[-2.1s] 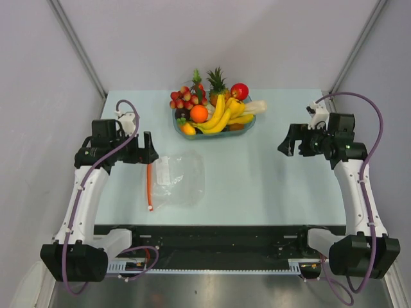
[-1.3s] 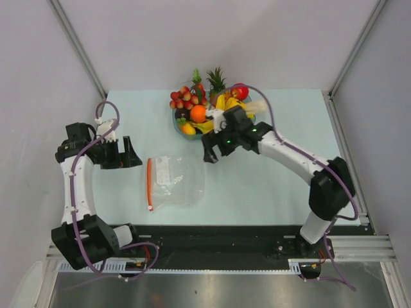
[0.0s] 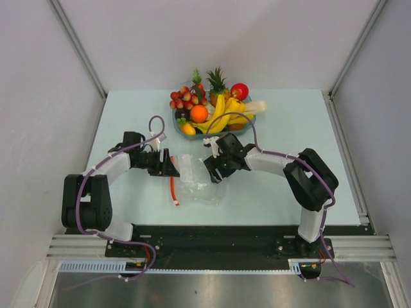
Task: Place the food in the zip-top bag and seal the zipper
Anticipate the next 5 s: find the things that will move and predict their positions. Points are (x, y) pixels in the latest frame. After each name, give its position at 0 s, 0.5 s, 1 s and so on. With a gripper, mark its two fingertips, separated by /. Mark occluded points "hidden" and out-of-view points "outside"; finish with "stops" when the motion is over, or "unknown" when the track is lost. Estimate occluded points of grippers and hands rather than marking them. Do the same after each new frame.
clear zip-top bag with orange zipper: (198, 180) (203, 178) (210, 178) (214, 183) (213, 188) (213, 171) (204, 155) (184, 155) (169, 151) (166, 152) (162, 147)
left gripper: (180, 176)/(167, 149) (185, 174)/(178, 162) (196, 168)/(193, 164) (212, 162)/(210, 159) (212, 170)/(210, 167) (195, 163)/(184, 140) (175, 151)/(155, 114) (167, 142)/(148, 121) (162, 142)/(140, 120) (150, 141)/(146, 135) (148, 137)/(147, 135)
right gripper: (215, 183)/(204, 162) (219, 173)/(216, 150) (229, 153)/(235, 128) (239, 137)/(253, 109) (216, 161)/(222, 133) (210, 155)/(213, 139) (204, 144)/(206, 141) (180, 145)/(182, 142) (165, 142)/(167, 140) (163, 142)/(165, 139) (176, 138)/(177, 135)

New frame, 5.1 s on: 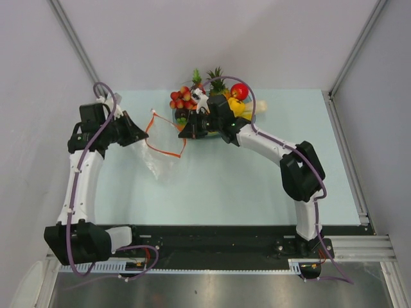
clear zip-top bag with orange zipper: (162, 146) (160, 155) (160, 159) (160, 158) (160, 157) (161, 157) (161, 157) (161, 158) (169, 156) (177, 149) (180, 145)
orange: hidden (199, 114) (199, 114) (199, 114) (199, 114) (198, 113) (196, 109) (182, 120) (179, 143) (177, 153) (174, 157)
left gripper: (148, 137)/(147, 134) (153, 141)/(152, 139) (157, 140)/(156, 138) (158, 138)/(157, 136) (159, 138)/(158, 136) (159, 138)/(158, 136) (160, 138)/(159, 136) (162, 138)/(161, 136) (166, 137)/(165, 135) (169, 132)/(168, 130) (171, 131)/(169, 129)
right gripper: (179, 137)/(180, 134) (182, 130)/(187, 119) (189, 116)/(193, 92) (194, 116)/(188, 94) (198, 122)/(187, 102) (198, 121)/(189, 103) (198, 117)/(190, 97) (182, 124)/(184, 103) (172, 139)/(174, 116) (185, 133)/(189, 108) (193, 130)/(199, 103)

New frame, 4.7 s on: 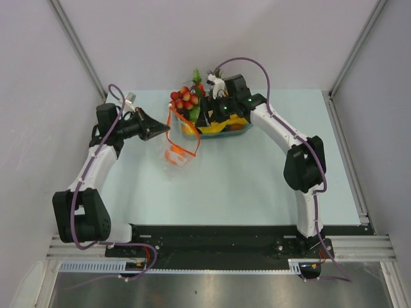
orange: (175, 155) (173, 159) (173, 160) (177, 164) (183, 161) stops
bunch of yellow bananas: (215, 118) (215, 118) (215, 118) (215, 118) (215, 118) (215, 118) (215, 118) (215, 118) (215, 118) (212, 113) (214, 109)
left gripper: (170, 129)/(169, 127) (171, 132)/(170, 130) (171, 134)/(170, 132) (168, 140)/(167, 138) (163, 147)/(162, 145) (163, 143)/(162, 142) (164, 143)/(163, 141) (164, 142)/(163, 140) (164, 141)/(163, 139) (164, 141)/(163, 139) (166, 144)/(165, 142)
right gripper: (195, 126)/(202, 99) (191, 134)/(197, 107) (188, 137)/(196, 108) (191, 134)/(193, 129) (190, 130)/(191, 127) (191, 120)/(193, 97) (211, 105)/(205, 82) (217, 106)/(210, 87) (218, 106)/(213, 92) (219, 99)/(217, 92) (221, 94)/(217, 86)

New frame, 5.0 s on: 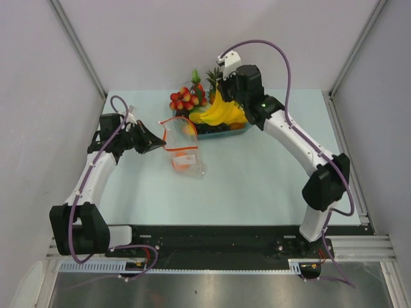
clear zip-top bag with orange zipper: (184, 148) (187, 149) (189, 151) (190, 156) (191, 158) (192, 157) (190, 155) (189, 152) (191, 156) (187, 153) (187, 152)
orange: (181, 162) (181, 162) (184, 164) (188, 167) (189, 175) (189, 176) (187, 173) (188, 169) (194, 174) (191, 170) (191, 170)
bunch of yellow bananas: (215, 109) (185, 112) (186, 133) (189, 152) (193, 160) (195, 160) (194, 156) (194, 154) (197, 157) (189, 156) (187, 157)
left gripper: (166, 144)/(165, 142) (171, 144)/(170, 142) (175, 144)/(173, 142) (175, 143)/(173, 141) (176, 145)/(175, 143) (176, 145)/(175, 143) (175, 144)/(173, 142) (174, 143)/(173, 141) (172, 149)/(170, 147) (167, 148)/(166, 146) (167, 149)/(166, 147)
right gripper: (222, 94)/(218, 86) (191, 102)/(189, 98) (188, 129)/(186, 122) (187, 148)/(184, 140) (187, 156)/(183, 132) (192, 141)/(196, 121) (194, 138)/(196, 128) (193, 135)/(194, 132) (192, 134)/(194, 131) (192, 135)/(193, 132) (200, 121)/(202, 109)

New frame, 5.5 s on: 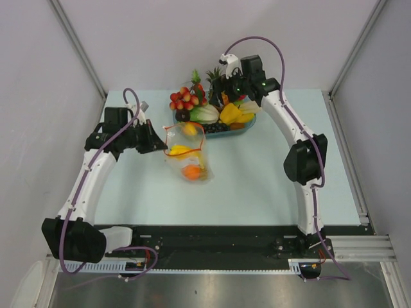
right gripper: (211, 103)/(213, 81) (218, 110)/(225, 99) (225, 118)/(237, 116) (228, 120)/(242, 124) (227, 118)/(240, 122) (226, 116)/(237, 120) (227, 112)/(236, 118) (229, 109)/(236, 115) (235, 95)/(242, 102) (233, 114)/(226, 97) (233, 114)/(223, 104)

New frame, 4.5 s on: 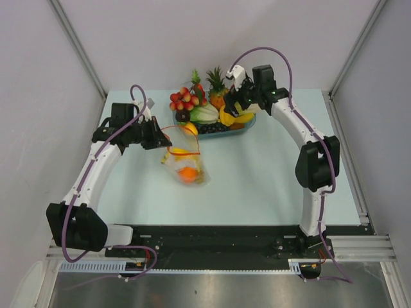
clear zip-top bag with orange zipper: (183, 156) (183, 156) (183, 156) (183, 155) (183, 155) (185, 156) (179, 158) (173, 160) (170, 162) stops
orange: (187, 173) (187, 173) (187, 173) (187, 173) (187, 173) (188, 173) (180, 179) (172, 181) (170, 182) stops
bunch of yellow bananas: (184, 162) (184, 162) (184, 162) (184, 161) (184, 161) (185, 161) (174, 166) (168, 166) stops
yellow bell pepper: (229, 115) (229, 115) (229, 115) (230, 114) (203, 108) (176, 129) (182, 158) (180, 162) (177, 162) (176, 162) (171, 163)
left gripper: (172, 145)/(171, 143) (172, 145)/(171, 143) (172, 145)/(171, 143) (171, 145)/(170, 143) (170, 145)/(169, 143) (169, 146)/(167, 144) (162, 148)/(160, 145) (154, 148)/(153, 146) (152, 150)/(150, 148) stops
right gripper: (233, 116)/(225, 97) (233, 114)/(223, 105) (233, 116)/(223, 113) (234, 114)/(227, 111) (206, 114)/(213, 99) (181, 138)/(188, 118) (175, 144)/(178, 116) (187, 111)/(192, 90) (183, 120)/(183, 98) (183, 121)/(184, 98) (176, 118)/(184, 99)

